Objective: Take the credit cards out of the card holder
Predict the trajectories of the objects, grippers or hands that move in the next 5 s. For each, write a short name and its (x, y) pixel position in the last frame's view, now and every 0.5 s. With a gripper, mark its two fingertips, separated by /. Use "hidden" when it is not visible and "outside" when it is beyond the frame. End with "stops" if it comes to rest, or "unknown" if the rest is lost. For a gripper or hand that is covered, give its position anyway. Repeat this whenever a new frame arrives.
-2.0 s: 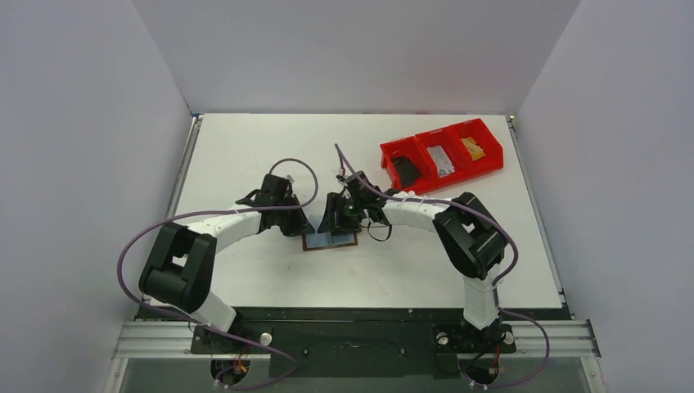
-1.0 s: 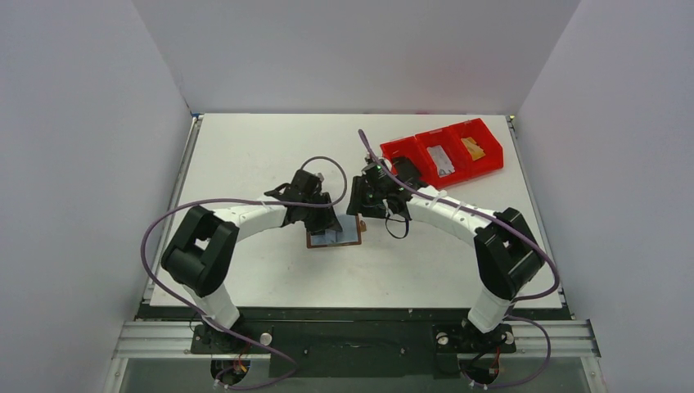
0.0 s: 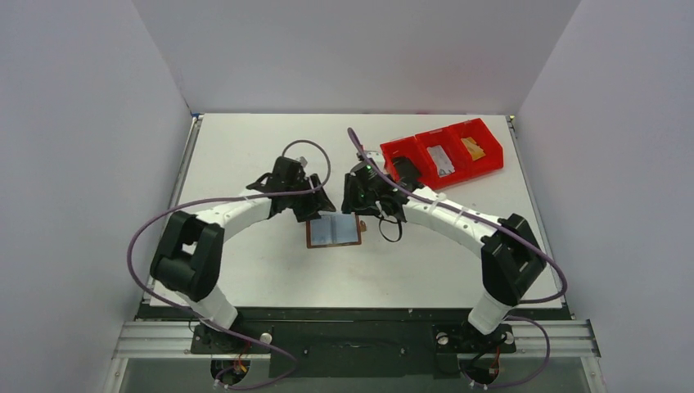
robot's left gripper: (323, 215)/(335, 209) (285, 229)/(296, 220) (281, 226)/(292, 217) (281, 228)/(292, 219) (296, 235)/(299, 233) (306, 220)/(307, 220) (313, 217)/(318, 214) (318, 218)/(318, 218) (320, 217)/(320, 217) (335, 212)/(337, 210) (341, 215)/(351, 210)
robot's right gripper: (343, 209)/(355, 210) (313, 229)/(326, 227) (315, 234)/(330, 230) (321, 230)/(322, 230) (322, 230)/(322, 230) (321, 230)/(321, 230) (321, 230)/(321, 230) (321, 230)/(321, 230) (326, 215)/(335, 218) (344, 211)/(354, 214) (356, 204)/(366, 206)

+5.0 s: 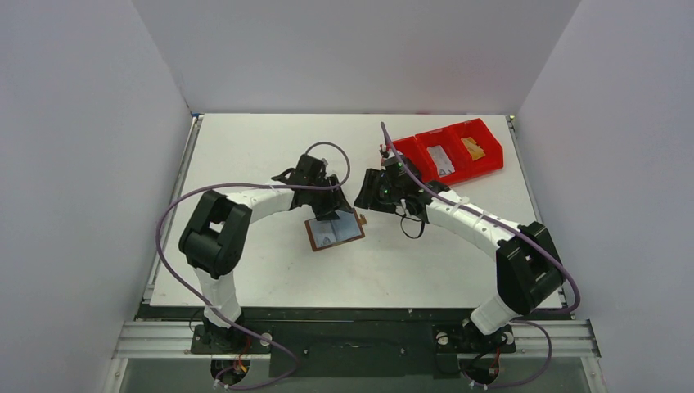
robot's left gripper: (341, 216)/(351, 210) (339, 207)/(351, 201) (316, 216)/(320, 214) (313, 228)/(314, 227) stops
robot's right gripper: (356, 204)/(366, 206) (353, 209)/(363, 211) (327, 227)/(335, 228) (325, 230)/(333, 231) (325, 230)/(333, 231) (324, 230)/(329, 231) (328, 229)/(330, 230) (329, 226)/(330, 227) (331, 225)/(331, 225) (335, 224)/(335, 224) (337, 223)/(337, 224)

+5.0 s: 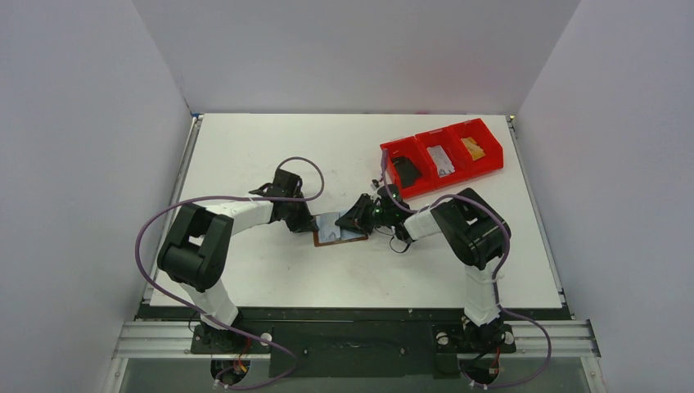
silver credit card: (333, 228) (333, 228) (336, 228) (343, 227) (347, 226) (347, 225) (344, 220) (338, 208) (334, 200) (334, 198) (337, 194)
robot's left gripper: (317, 228)/(317, 228) (317, 228)/(317, 228) (317, 228)/(317, 228) (317, 228)/(317, 228) (317, 228)/(317, 228) (313, 228)/(315, 227) (317, 210)/(326, 205) (326, 208)/(332, 202) (332, 199)/(332, 199) (333, 193)/(333, 193) (334, 187)/(334, 187)
robot's right gripper: (336, 223)/(337, 224) (336, 223)/(336, 223) (341, 223)/(341, 223) (349, 221)/(349, 221) (354, 222)/(354, 222) (355, 220)/(355, 220) (349, 212)/(349, 212) (343, 200)/(343, 200) (341, 198)/(341, 198) (335, 194)/(338, 200) (335, 192)/(335, 192)

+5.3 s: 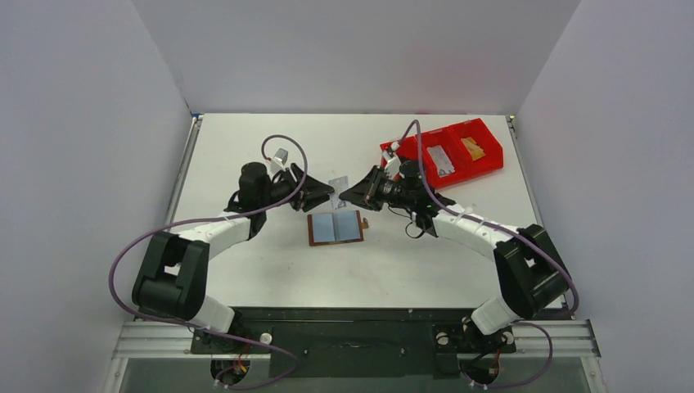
silver credit card: (339, 192) hidden hidden hidden (442, 163) stops
robot's left gripper: (331, 195)/(333, 189) (314, 200)/(323, 192) (310, 196)/(320, 190) (311, 193)/(322, 186) (312, 192)/(323, 186) (312, 192)/(322, 186) (311, 207)/(321, 200) (319, 219)/(320, 218) (320, 225)/(320, 225) (318, 232)/(318, 232) (318, 232)/(318, 232)
robot's right gripper: (340, 196)/(340, 196) (381, 177)/(381, 177) (448, 156)/(448, 156) (450, 147)/(450, 147) (444, 148)/(447, 147) (430, 144)/(444, 143) (372, 166)/(386, 169) (342, 216)/(344, 216) (350, 225)/(350, 225) (351, 227)/(351, 227) (337, 227)/(337, 227)

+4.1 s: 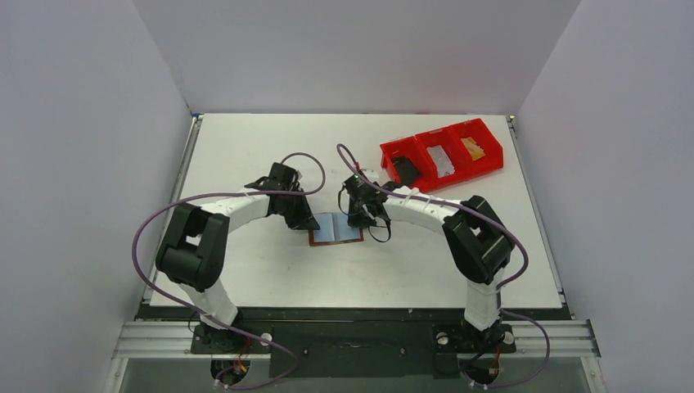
robot's right gripper: (351, 225)/(351, 225) (348, 227)/(348, 227) (333, 228)/(333, 228) (331, 228)/(331, 228) (330, 227)/(330, 227) (340, 204)/(347, 207) (346, 214)/(354, 217) (344, 220)/(353, 224) stops

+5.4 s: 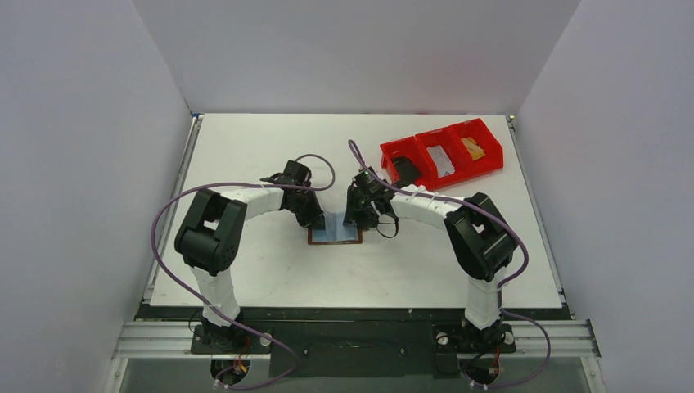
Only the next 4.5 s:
robot's left gripper: (329, 227)/(329, 227) (329, 227)/(329, 227) (329, 227)/(329, 227) (324, 226)/(326, 225) (306, 223)/(309, 221) (293, 228)/(297, 226) (309, 222)/(309, 221) stops
robot's right gripper: (344, 224)/(354, 226) (337, 223)/(347, 226) (325, 218)/(336, 222) (320, 212)/(331, 216) (304, 211)/(315, 215) (308, 211)/(319, 215) (324, 219)/(327, 220) stops

